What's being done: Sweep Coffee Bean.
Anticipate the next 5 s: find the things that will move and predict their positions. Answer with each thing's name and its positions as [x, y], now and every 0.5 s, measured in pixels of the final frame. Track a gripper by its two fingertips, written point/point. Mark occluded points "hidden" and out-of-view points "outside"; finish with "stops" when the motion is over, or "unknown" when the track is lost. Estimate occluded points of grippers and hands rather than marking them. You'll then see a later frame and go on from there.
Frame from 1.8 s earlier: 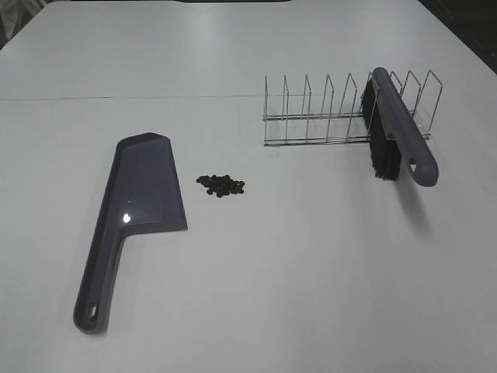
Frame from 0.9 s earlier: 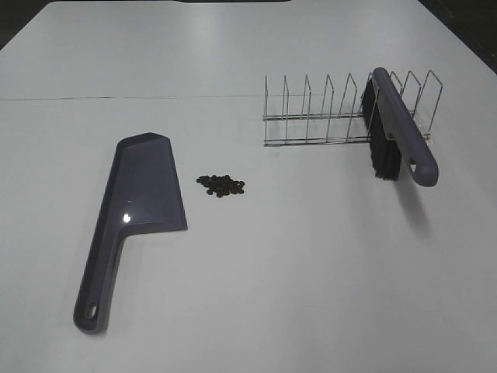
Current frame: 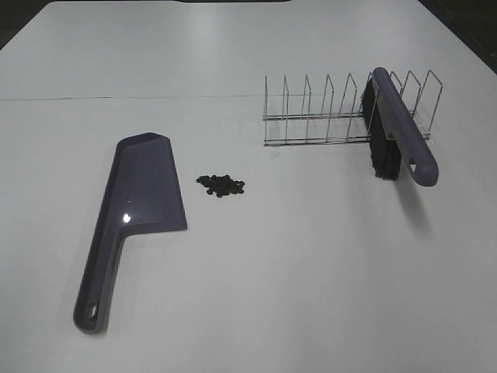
purple dustpan: [132, 214] [132, 214] [132, 214] [132, 214] [132, 214] [132, 214] [132, 214] [132, 214] [122, 213] [117, 210] [96, 177]
left gripper: outside outside outside outside [0, 263]/[7, 250] [18, 251]/[70, 239] [49, 255]/[119, 241] [64, 265]/[130, 253] [74, 261]/[112, 257] [73, 256]/[102, 255] [35, 224]/[65, 227]

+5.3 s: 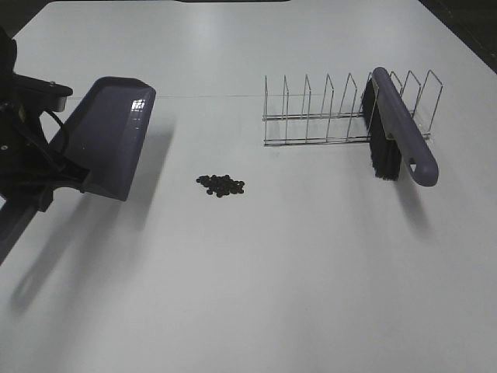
purple dustpan: [85, 158] [90, 154] [99, 165] [108, 176] [111, 181] [111, 182] [112, 182] stops
left gripper: [13, 206]/[44, 211] [7, 193]/[31, 202] [16, 200]/[38, 211] [26, 206]/[45, 219] [29, 209]/[47, 223] [29, 210]/[48, 225] [29, 211]/[48, 225] [30, 212]/[50, 226] [33, 215]/[53, 228] stops
right gripper: outside outside outside outside outside [464, 61]/[495, 64] [417, 70]/[468, 72] [382, 94]/[441, 94] [370, 125]/[424, 123] [373, 126]/[414, 123] [384, 127]/[408, 121]

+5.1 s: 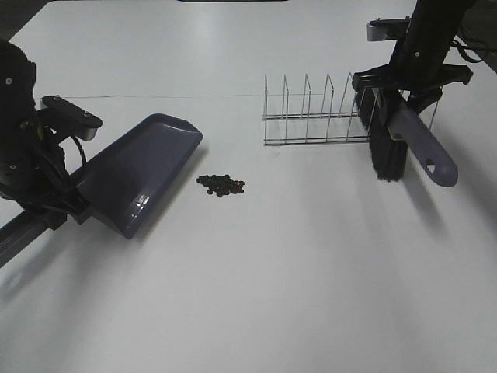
purple dustpan: [115, 183] [112, 190] [111, 188] [115, 166] [121, 168] [127, 185] [131, 196] [133, 199] [135, 199] [138, 199] [125, 195]
purple brush with black bristles: [400, 131] [412, 111] [439, 95] [446, 121] [405, 152] [345, 177] [289, 189] [238, 197] [206, 191] [188, 164] [257, 108]
pile of coffee beans: [221, 185] [221, 185] [221, 185] [221, 185] [221, 185] [221, 185] [221, 185] hidden hidden [142, 192] [127, 181]
left gripper: [35, 217]/[56, 229] [29, 222]/[48, 235] [28, 218]/[47, 231] [34, 190]/[51, 203] [43, 189]/[60, 203] [53, 206]/[70, 220] [59, 216]/[76, 230] [61, 220]/[78, 234] [66, 223]/[83, 237] [71, 224]/[89, 238] [60, 223]/[82, 234]
right gripper: [385, 127]/[407, 120] [393, 107]/[416, 99] [424, 87]/[448, 75] [432, 114]/[457, 100] [386, 146]/[409, 133] [318, 172]/[339, 161] [261, 184]/[282, 175] [214, 189]/[237, 182] [184, 181]/[209, 175] [170, 155]/[197, 148] [234, 104]/[260, 93]

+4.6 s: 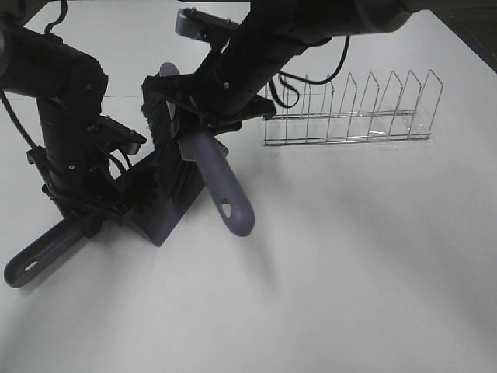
purple dustpan: [138, 199] [122, 194] [126, 188] stops
purple brush with black bristles: [190, 148] [273, 97] [375, 75] [419, 135] [446, 150] [445, 146] [440, 139] [435, 130] [429, 123] [424, 119] [426, 123]
pile of coffee beans: [141, 190] [124, 179] [125, 173] stops
left gripper: [71, 224]/[90, 238] [58, 222]/[80, 233] [65, 223]/[90, 231] stops
right gripper: [174, 140]/[201, 133] [249, 95]/[275, 83] [349, 74]/[373, 57] [391, 133]/[415, 116] [427, 144]/[451, 128] [428, 140]/[451, 127] [423, 133]/[445, 123] [417, 126]/[439, 117] [410, 119]/[432, 112] [406, 116]/[428, 110] [408, 113]/[434, 107]

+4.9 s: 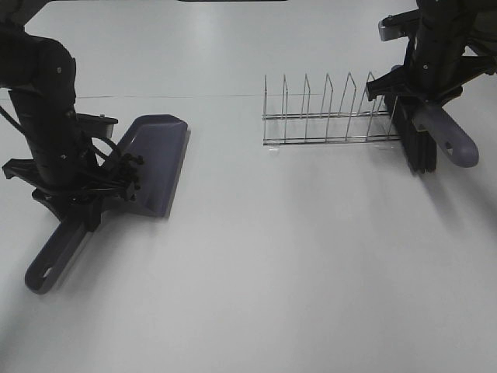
purple dustpan: [126, 187] [130, 188] [134, 188] [135, 187] stops
left gripper: [66, 223]/[92, 231] [75, 226]/[101, 232] [84, 229]/[111, 233] [84, 228]/[120, 230] [82, 226]/[129, 226] [71, 216]/[132, 215] [44, 169]/[112, 174] [10, 120]/[76, 129] [0, 141]/[34, 150] outside outside
right gripper: [407, 119]/[429, 113] [414, 73]/[461, 69] [421, 27]/[493, 24] [441, 39]/[495, 37] [463, 60]/[495, 59] [479, 84]/[495, 84] outside outside outside outside outside

